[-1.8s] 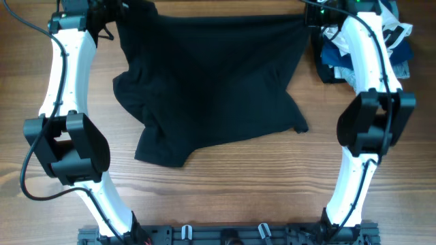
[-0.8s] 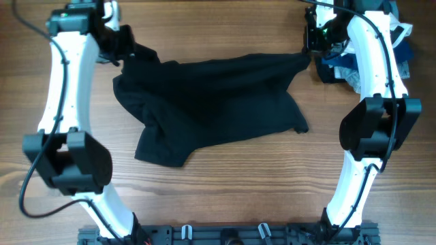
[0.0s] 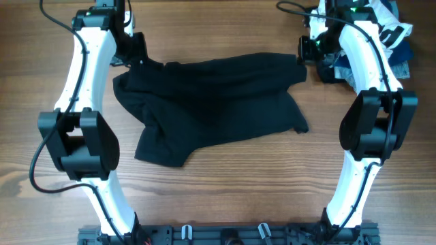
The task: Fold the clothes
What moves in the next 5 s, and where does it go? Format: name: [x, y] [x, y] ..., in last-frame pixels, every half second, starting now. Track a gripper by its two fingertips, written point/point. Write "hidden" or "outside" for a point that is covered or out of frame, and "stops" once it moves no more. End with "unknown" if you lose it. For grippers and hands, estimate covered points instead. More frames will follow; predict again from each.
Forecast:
black T-shirt: [206, 104] [208, 80] [207, 89] [207, 97] stops
robot's left gripper: [138, 55]/[138, 55] outside [130, 15]/[130, 15] [132, 45]/[132, 45] [122, 60]/[145, 55] [101, 58]/[136, 49] [89, 93]/[128, 78] [126, 140]/[161, 122] [137, 157]/[167, 139] [128, 163]/[153, 144] [134, 161]/[153, 150]
robot's right gripper: [299, 58]/[299, 58] [306, 2]/[307, 2] [306, 14]/[307, 14] [302, 49]/[302, 49] [294, 60]/[310, 62] [306, 49]/[327, 51] [320, 72]/[344, 76] [321, 91]/[346, 95] [304, 114]/[326, 119] [304, 114]/[326, 119] [303, 110]/[325, 115]

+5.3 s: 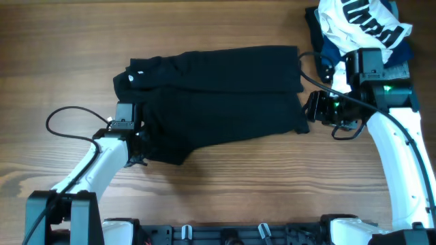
robot's left gripper: [145, 151]/[145, 151] [143, 149]/[143, 149] [124, 141]/[125, 141] [122, 140]/[122, 140] [122, 140]/[122, 140] [118, 137]/[118, 137] [115, 130]/[115, 130] [124, 114]/[124, 114] [133, 103]/[133, 103] [131, 84]/[131, 84] [119, 88]/[147, 73]
robot's right gripper: [304, 112]/[324, 118] [299, 128]/[315, 134] [292, 135]/[307, 142] [279, 146]/[294, 152] [289, 143]/[293, 145] [311, 143]/[312, 143] [317, 125]/[318, 125] [308, 108]/[309, 108] [306, 101]/[306, 101] [306, 96]/[306, 96] [286, 85]/[313, 91]

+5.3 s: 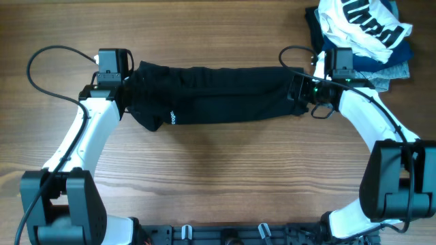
robot's left gripper: [119, 93]/[148, 79] [118, 114]/[148, 100] [97, 122]/[125, 103] [78, 130]/[104, 108] [78, 130]/[104, 108] [81, 129]/[106, 107] [109, 113]/[135, 96] [138, 100]/[160, 91] [146, 96]/[166, 89] [154, 88]/[172, 84] [160, 94]/[160, 94]
robot's right gripper: [288, 89]/[317, 95] [286, 97]/[313, 98] [294, 98]/[295, 98] [322, 93]/[323, 93] [273, 90]/[274, 90] [228, 103]/[254, 96] [239, 73]/[268, 65] [253, 72]/[283, 67] [253, 72]/[283, 67] [252, 72]/[283, 67] [266, 71]/[266, 71]

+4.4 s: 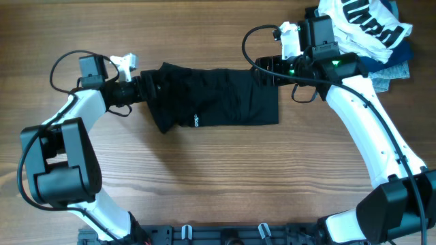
black T-shirt: [210, 97] [212, 97] [181, 99] [194, 97] [206, 96] [209, 97] stops
robot's left gripper: [150, 88]/[169, 84] [166, 92]/[166, 92] [140, 84]/[140, 84] [156, 83]/[156, 83] [208, 82]/[208, 82] [222, 83]/[222, 83] [230, 73]/[257, 82] [121, 49]/[149, 37] [104, 73]/[132, 55] [102, 75]/[130, 58] [101, 76]/[129, 58]
robot's right gripper: [252, 72]/[283, 67] [265, 70]/[270, 69] [248, 83]/[248, 83] [235, 98]/[235, 98] [233, 94]/[233, 94] [298, 15]/[299, 15] [314, 18]/[315, 18] [261, 50]/[279, 54] [210, 88]/[230, 83] [238, 98]/[260, 96] [229, 82]/[248, 81]

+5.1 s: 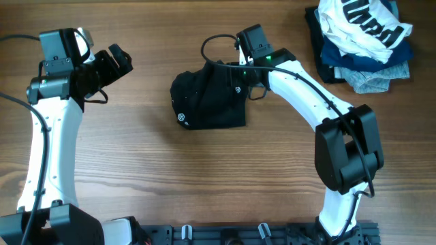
black T-shirt: [209, 97] [209, 97] [209, 97] [209, 97] [209, 98] [211, 99] [213, 100] [213, 100] [205, 103] [202, 98] [267, 19]
robot's right gripper: [226, 78]/[246, 77] [221, 88]/[239, 88] [217, 73]/[235, 73] [218, 72]/[230, 72] [225, 79]/[225, 79] [243, 87]/[243, 87] [240, 106]/[264, 108] [230, 91]/[257, 93] [220, 98]/[233, 100] [222, 89]/[223, 89] outside/[290, 0]

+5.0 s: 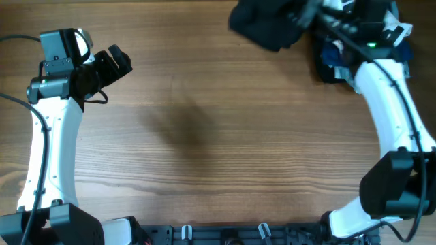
black T-shirt: [267, 19] [354, 2] [357, 7] [360, 13] [363, 18] [361, 19] stops
robot's left gripper: [100, 77]/[128, 59] [101, 78]/[129, 60] [101, 79]/[129, 61] [101, 79]/[129, 61] [100, 76]/[128, 58] [94, 74]/[123, 56] [89, 75]/[119, 57] [89, 75]/[118, 57] [89, 75]/[118, 57] [83, 71]/[114, 52] [57, 66]/[94, 45]
robot's right gripper: outside/[290, 0] outside [375, 3]/[375, 4] [368, 19]/[373, 41] outside/[429, 8] outside/[395, 7] [352, 17]/[383, 24] outside outside [373, 12]/[416, 19] [372, 15]/[414, 23]

